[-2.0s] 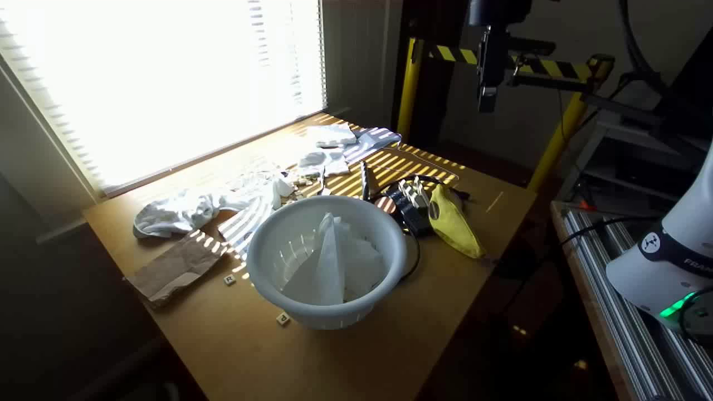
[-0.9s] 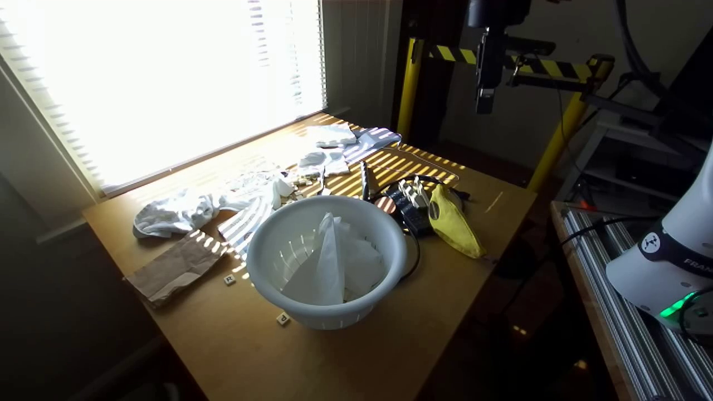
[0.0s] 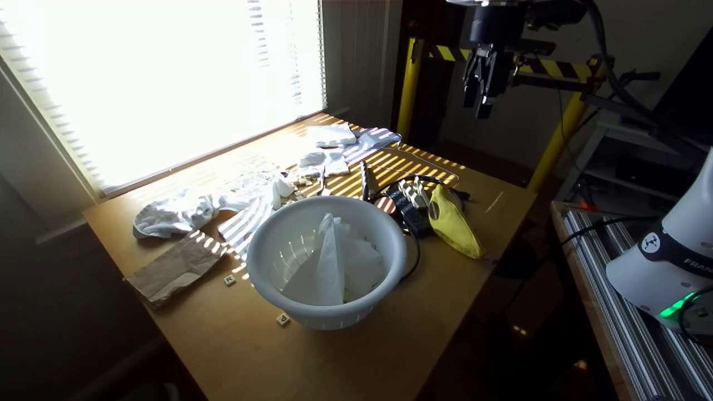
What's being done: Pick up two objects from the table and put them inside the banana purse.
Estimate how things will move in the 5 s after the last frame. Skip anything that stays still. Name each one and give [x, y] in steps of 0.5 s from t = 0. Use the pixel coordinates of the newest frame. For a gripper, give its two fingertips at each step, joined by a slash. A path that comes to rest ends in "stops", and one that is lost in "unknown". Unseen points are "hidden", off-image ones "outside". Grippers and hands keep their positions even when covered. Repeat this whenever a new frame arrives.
gripper: [468, 106]/[480, 117] [467, 107]/[480, 118] [458, 103]/[465, 114] [425, 94]/[427, 105] [398, 102]/[399, 115] [399, 100]/[400, 114] [390, 138]/[389, 153] [380, 171]/[378, 190] [363, 174]/[356, 192] [357, 189]/[347, 207] [351, 185]/[340, 200]

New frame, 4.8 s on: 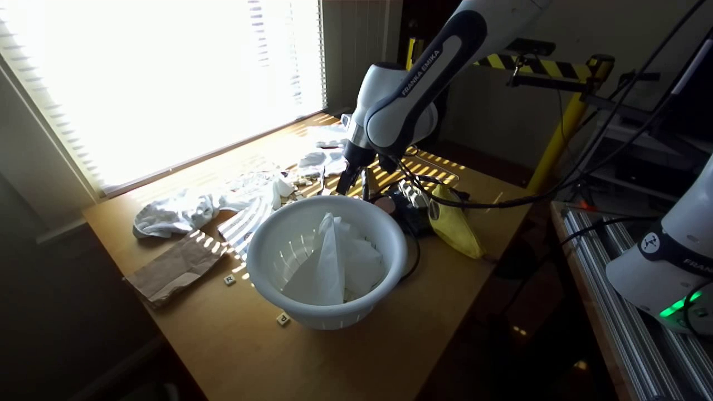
gripper: [352, 185]/[341, 201] [351, 187]/[341, 202] [345, 190]/[337, 206] [348, 195]/[341, 210] [345, 196]/[340, 208] [343, 198]/[339, 209] [342, 199]/[340, 204] [337, 190]/[335, 195] [348, 178]/[346, 182] [352, 192]/[348, 199] [351, 192]/[342, 208]

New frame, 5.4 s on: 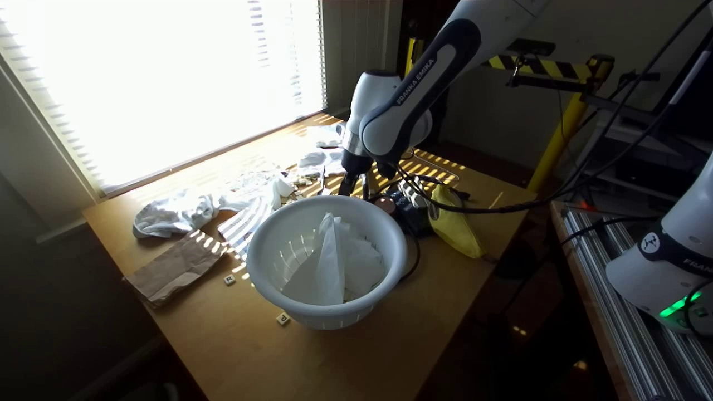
small letter tile: hidden hidden hidden hidden hidden hidden hidden hidden [432, 154] [440, 164] [450, 176]
gripper: [350, 193]/[342, 209] [347, 189]/[342, 208] [348, 190]/[343, 210] [349, 195]/[345, 211] [347, 198]/[346, 203] [344, 199]/[342, 204] [350, 181]/[349, 186] [386, 165]/[386, 168] [430, 153]/[431, 156] [451, 155]/[453, 158] [452, 176]/[454, 179]

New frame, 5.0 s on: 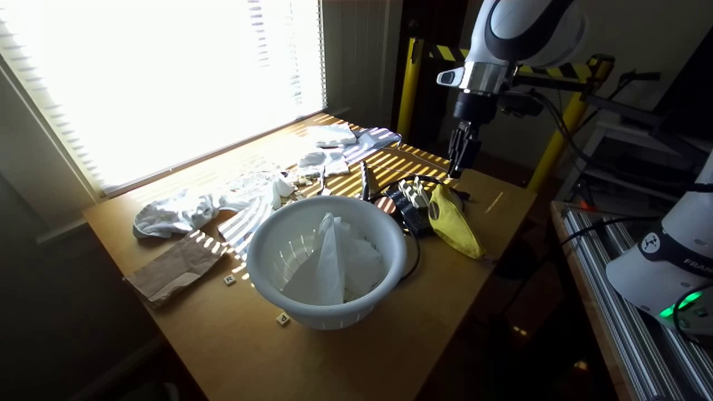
yellow banana purse: [453, 225] [453, 225] [453, 225] [452, 225] [452, 226] [451, 227] [445, 220] [427, 203] [407, 196] [405, 202] [402, 206]
small letter tile: [450, 176] [470, 195] hidden hidden hidden hidden hidden hidden hidden hidden hidden
gripper: [452, 176]/[454, 179] [473, 194]/[476, 197] [473, 207]/[477, 211] [458, 213]/[463, 217] [443, 215]/[447, 220] [445, 221]/[450, 226] [437, 207]/[451, 222] [418, 184]/[430, 209] [399, 176]/[404, 203] [401, 194]/[407, 220] [386, 159]/[387, 185]

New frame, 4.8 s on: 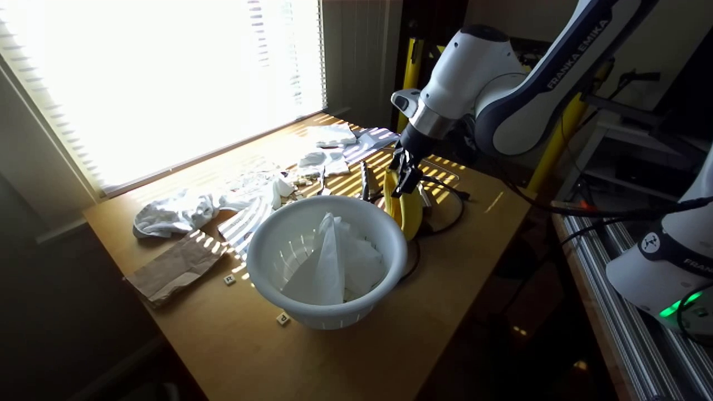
gripper: [392, 169]/[394, 195] [382, 160]/[380, 185] [384, 158]/[377, 180] [378, 172]/[370, 192] [344, 165]/[333, 181] [342, 167]/[329, 183] [351, 179]/[337, 197] [350, 193]/[335, 211] [337, 196]/[323, 212] [331, 203]/[325, 210] [331, 202]/[329, 204]

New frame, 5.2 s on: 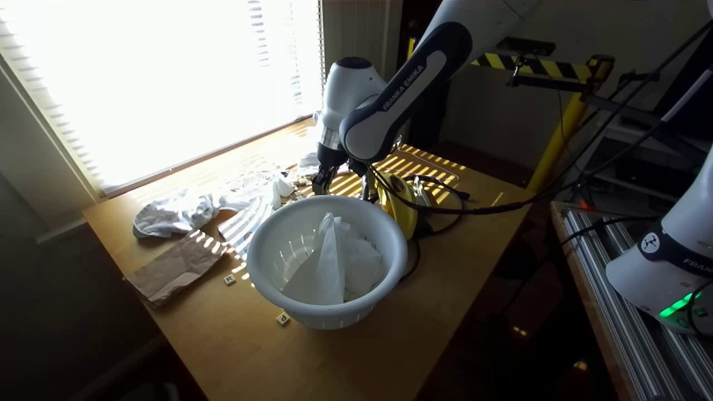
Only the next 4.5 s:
small letter tile: hidden [313, 168] [352, 163] [371, 177] [388, 189] hidden hidden hidden hidden hidden
gripper: [324, 192]/[323, 194] [315, 169]/[314, 171] [353, 164]/[352, 164] [388, 169]/[387, 170] [388, 192]/[387, 194] [382, 193]/[380, 194] [371, 188]/[369, 189] [367, 196]/[366, 197] [375, 193]/[374, 195] [378, 184]/[377, 186]

